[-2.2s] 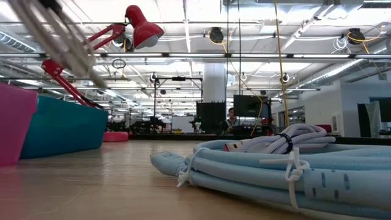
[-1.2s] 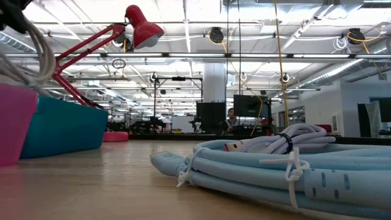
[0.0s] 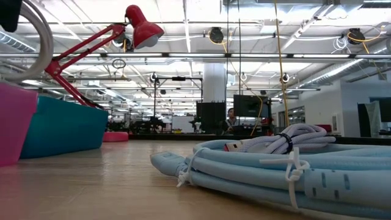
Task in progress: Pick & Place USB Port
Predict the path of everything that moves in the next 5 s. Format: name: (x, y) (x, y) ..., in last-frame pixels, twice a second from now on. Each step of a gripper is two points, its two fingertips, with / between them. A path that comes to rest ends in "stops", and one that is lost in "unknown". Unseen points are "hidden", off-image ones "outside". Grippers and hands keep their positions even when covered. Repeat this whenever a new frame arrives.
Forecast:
white coiled cable: (15, 40) (12, 60) (4, 79) (12, 86) (14, 90) (13, 87) (12, 85) (12, 86) hidden hidden hidden
robot's left gripper: (8, 32)/(9, 32) outside outside outside outside/(0, 91) outside/(5, 80) (75, 23)/(86, 3) (64, 72)/(64, 72) (10, 106)/(10, 106) (9, 95)/(9, 95) (18, 91)/(18, 91)

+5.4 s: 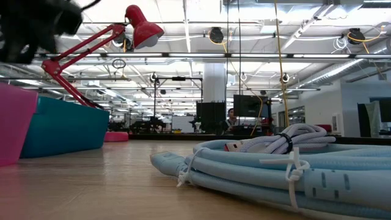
lavender braided USB cable: (282, 140) (282, 140) (282, 140) (282, 140) (282, 140) (279, 139) (303, 44) hidden hidden (2, 54) (2, 58)
robot's left gripper: (64, 56)/(64, 56) outside (223, 13)/outside (228, 102)/(251, 81) (245, 92)/(272, 61) (249, 158)/(282, 141) (320, 43)/(324, 39) outside outside outside outside

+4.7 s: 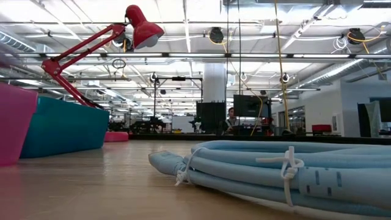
lavender braided USB cable: (2, 54) (2, 61) (2, 68) (2, 72) hidden hidden hidden hidden hidden hidden hidden
robot's right gripper: outside outside outside outside outside outside outside outside outside outside (289, 103)/(292, 113)

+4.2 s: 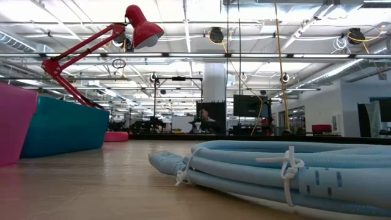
light blue coiled cable: (281, 175) (281, 175) (281, 175) (281, 175) (255, 117) (240, 51) (238, 4) (227, 7) (224, 9) (224, 11) (224, 13)
robot's left gripper: outside outside outside outside outside (59, 27)/(74, 18) (138, 29)/(138, 7) outside (189, 5)/outside (190, 6)/outside (198, 11)/outside
robot's right gripper: outside (273, 60)/(272, 74) (283, 111)/(288, 122) (313, 172)/(317, 173) (343, 199)/(343, 199) (252, 49)/(253, 51) (248, 21)/(250, 23) (242, 27)/(243, 29) (241, 28)/(243, 30) (241, 31)/(243, 33) (241, 32)/(242, 34)

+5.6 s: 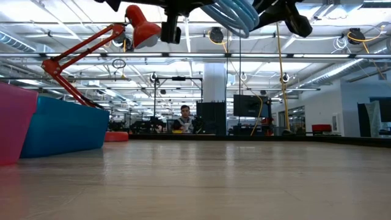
light blue coiled cable: (227, 12) (161, 35) (95, 57) (29, 79) (31, 88) (34, 88) (17, 97) hidden hidden hidden hidden
robot's left gripper: outside outside (57, 26)/(59, 21) (43, 71)/(46, 66) (29, 99)/(42, 82) (32, 90)/(48, 72) outside/(4, 91) outside outside outside (106, 17)/outside
robot's right gripper: (241, 32)/(243, 35) outside/(230, 13) outside/(230, 12) outside/(230, 12) outside/(230, 12) outside/(230, 12) outside/(230, 13) outside/(230, 13) outside/(231, 12) outside outside

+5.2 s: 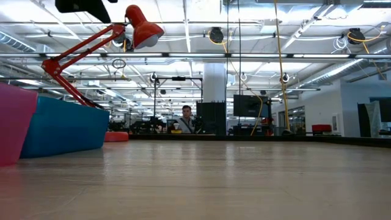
robot's left gripper: (112, 23)/(119, 4) (113, 16)/outside (112, 16)/outside (125, 12)/outside (178, 28)/(183, 12) outside outside outside outside outside outside
robot's right gripper: outside outside outside (324, 83)/(324, 83) outside outside outside outside outside outside outside

